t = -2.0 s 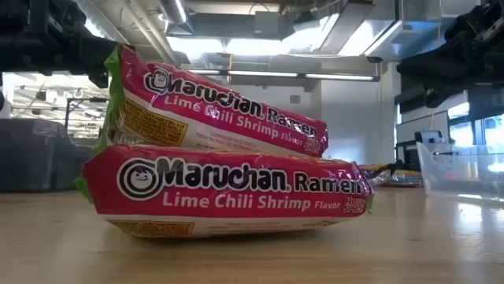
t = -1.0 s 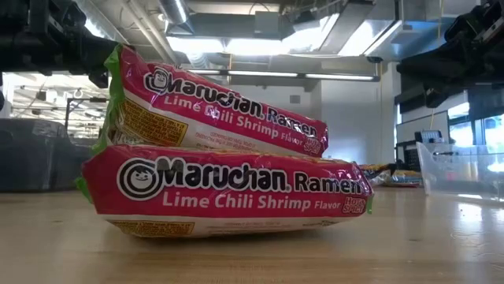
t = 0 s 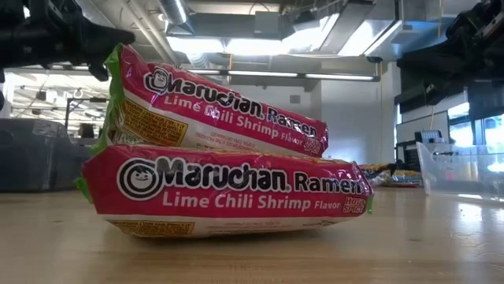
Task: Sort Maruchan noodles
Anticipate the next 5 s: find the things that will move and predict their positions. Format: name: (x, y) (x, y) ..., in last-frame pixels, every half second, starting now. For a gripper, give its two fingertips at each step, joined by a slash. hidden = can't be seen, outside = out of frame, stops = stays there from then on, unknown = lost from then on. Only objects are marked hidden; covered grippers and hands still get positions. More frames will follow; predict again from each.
robot's left gripper: (134, 32)/(134, 32) (140, 24)/(140, 24) (174, 36)/(174, 35) (188, 52)/(188, 52) (192, 101)/(192, 101) (196, 120)/(196, 119) (199, 144)/(199, 144) (216, 145)/(216, 145) (224, 136)/(224, 136) (219, 104)/(219, 104) (194, 127)/(194, 127)
robot's right gripper: (402, 59)/(400, 62) (379, 47)/(378, 50) (315, 57)/(315, 61) (295, 104)/(297, 124) (286, 119)/(296, 141) (278, 129)/(288, 160) (266, 135)/(278, 163) (245, 127)/(257, 156) (246, 125)/(252, 145) (249, 103)/(250, 115) (260, 66)/(262, 73)

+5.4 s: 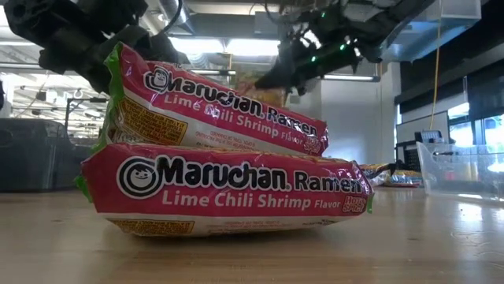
robot's left gripper: (192, 126)/(192, 126) (192, 127)/(192, 127) (192, 127)/(192, 127) (192, 127)/(192, 127) (192, 127)/(192, 127) (193, 127)/(193, 127) (193, 126)/(193, 126) (193, 126)/(193, 126) (196, 126)/(196, 125) (201, 125)/(205, 116) (195, 109)/(196, 96)
robot's right gripper: (255, 87)/(258, 90) (250, 126)/(253, 128) (251, 133)/(253, 134) (253, 150)/(256, 151) (254, 150)/(261, 151) (258, 143)/(265, 145) (268, 138)/(276, 137) (293, 110)/(297, 112) (320, 124)/(318, 129) (314, 123)/(313, 135) (319, 104)/(313, 127)

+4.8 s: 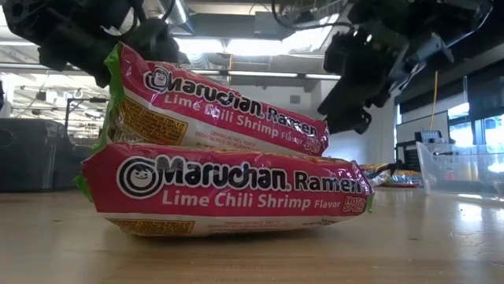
pink and yellow ramen packet: (214, 112) (214, 112) (214, 112) (221, 113) (232, 115) (242, 112) (244, 107) (246, 94) (259, 75) (273, 63) (273, 61)
robot's left gripper: (202, 118)/(204, 107) (191, 73)/(187, 54) (101, 80)/(77, 45) (97, 161)/(76, 133) (152, 163)/(142, 144) (174, 158)/(168, 141) (185, 152)/(180, 138) (148, 134)/(135, 115) (196, 44)/(192, 28) (208, 60)/(214, 56) (217, 57)/(224, 51)
robot's right gripper: (319, 113)/(316, 133) (308, 100)/(305, 129) (328, 84)/(327, 142) (307, 110)/(313, 177) (269, 101)/(278, 164) (247, 60)/(250, 128) (245, 71)/(246, 121) (255, 80)/(251, 103) (281, 51)/(276, 66) (278, 60)/(276, 69) (279, 57)/(277, 65)

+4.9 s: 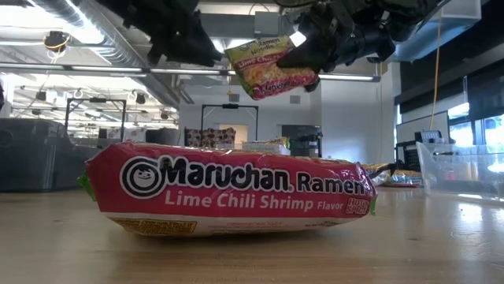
pink and yellow ramen packet: (271, 67) (283, 38) (273, 29) (262, 21) (252, 20) (242, 32) (232, 43) (231, 77) (231, 77) (236, 69) (249, 50)
robot's left gripper: (216, 61)/(222, 56) (218, 67)/(227, 56) (230, 53)/(234, 34) (229, 56)/(237, 35) (237, 39)/(244, 14) (239, 32)/(242, 21) (226, 68)/(229, 62) (226, 97)/(228, 94) (226, 97)/(229, 94) (226, 96)/(231, 91) (203, 80)/(206, 73)
robot's right gripper: (277, 63)/(275, 70) (288, 33)/(285, 41) (277, 14)/(274, 23) (269, 21)/(267, 29) (248, 5)/(246, 14) (246, 5)/(244, 17) (279, 36)/(278, 50) (249, 11)/(247, 30) (237, 62)/(235, 77) (233, 71)/(232, 75) (250, 44)/(249, 49)

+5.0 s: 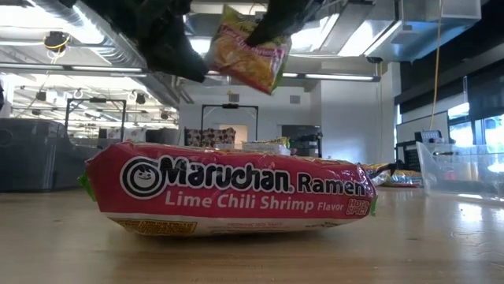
pink and yellow ramen packet: (249, 50) (261, 81) (261, 126) (265, 147) (265, 158) (266, 159) (271, 161) stops
robot's left gripper: (203, 80)/(206, 73) (201, 98)/(204, 90) (198, 106)/(201, 98) (198, 107)/(201, 98) (198, 106)/(201, 98) (198, 106)/(202, 98) (199, 106)/(202, 97) (200, 104)/(203, 95) (190, 97)/(190, 80) (176, 93)/(174, 74) (172, 94)/(169, 73)
robot's right gripper: (250, 44)/(249, 49) (257, 76)/(259, 78) (254, 122)/(257, 124) (259, 145)/(262, 146) (256, 153)/(259, 153) (258, 148)/(265, 146) (261, 142)/(269, 138) (259, 101)/(266, 104) (273, 87)/(273, 106) (286, 77)/(265, 105) (260, 134)/(238, 154)

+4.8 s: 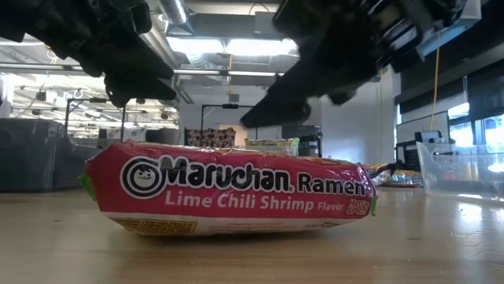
pink and yellow ramen packet: (228, 189) (238, 188) (256, 184) (275, 181) (284, 180) (284, 179) (283, 172) (293, 165) (293, 155) (280, 108) (264, 79)
robot's left gripper: (174, 94)/(171, 75) (169, 91)/(166, 70) (171, 92)/(169, 71) (195, 119)/(198, 102) (225, 173)/(234, 165) (224, 188)/(234, 183) (224, 188)/(234, 183) (233, 172)/(242, 164) (228, 131)/(234, 119) (230, 118)/(242, 90) (247, 101)/(257, 70)
robot's right gripper: (266, 100)/(244, 126) (278, 180)/(256, 188) (300, 166)/(295, 158) (317, 163)/(313, 163) (324, 162)/(326, 185) (322, 167)/(330, 194) (300, 145)/(305, 177) (290, 140)/(292, 162) (293, 135)/(292, 140) (287, 91)/(286, 96) (274, 59)/(273, 64)

